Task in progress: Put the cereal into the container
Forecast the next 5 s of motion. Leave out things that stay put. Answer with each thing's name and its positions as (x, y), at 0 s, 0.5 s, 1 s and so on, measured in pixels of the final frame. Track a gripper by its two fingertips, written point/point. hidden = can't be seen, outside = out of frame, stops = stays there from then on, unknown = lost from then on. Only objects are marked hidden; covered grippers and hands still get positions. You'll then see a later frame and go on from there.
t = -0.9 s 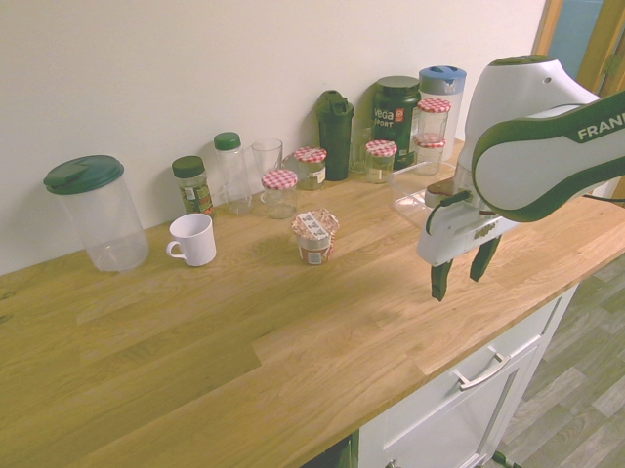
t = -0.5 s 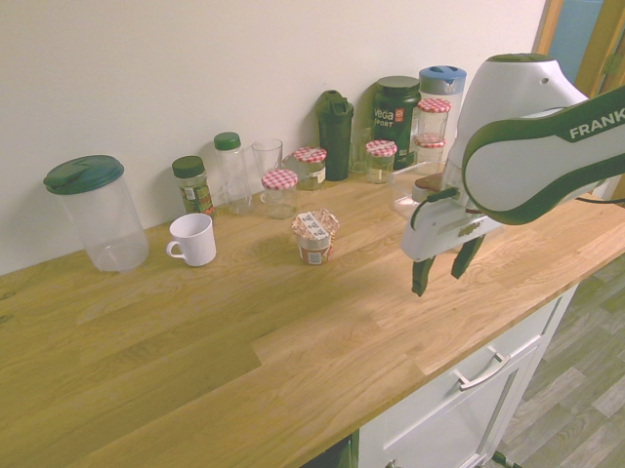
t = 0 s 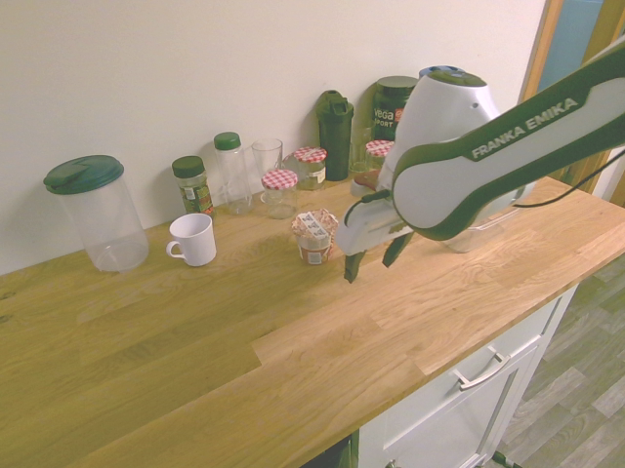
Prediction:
small cereal cup: (314, 237) (315, 237) (315, 237) (311, 234) (310, 231) (310, 228) (341, 203) (424, 169) (472, 184) (474, 201) (458, 204)
robot gripper: (350, 283)/(386, 266) (326, 270)/(361, 254) (305, 259)/(339, 242) (297, 254)/(331, 236) (297, 250)/(327, 234) (297, 246)/(325, 232) (327, 221)/(355, 208) (410, 182)/(439, 173) (458, 196)/(486, 189) (460, 213)/(487, 206) (446, 216)/(473, 208)

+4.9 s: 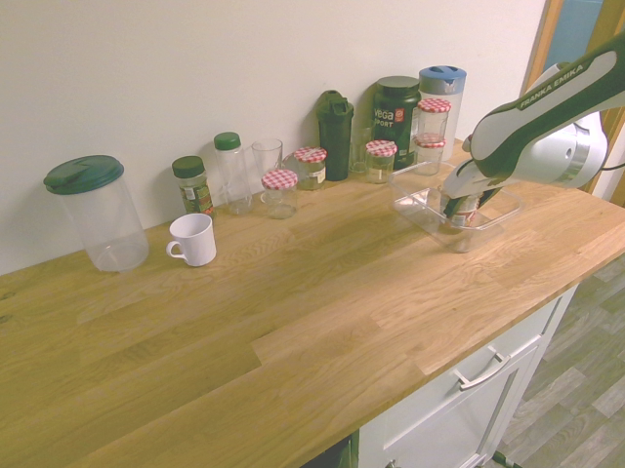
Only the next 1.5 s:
robot gripper: (446, 216)/(474, 209) (444, 216)/(472, 208) (448, 209)/(478, 200) (450, 204)/(482, 195)

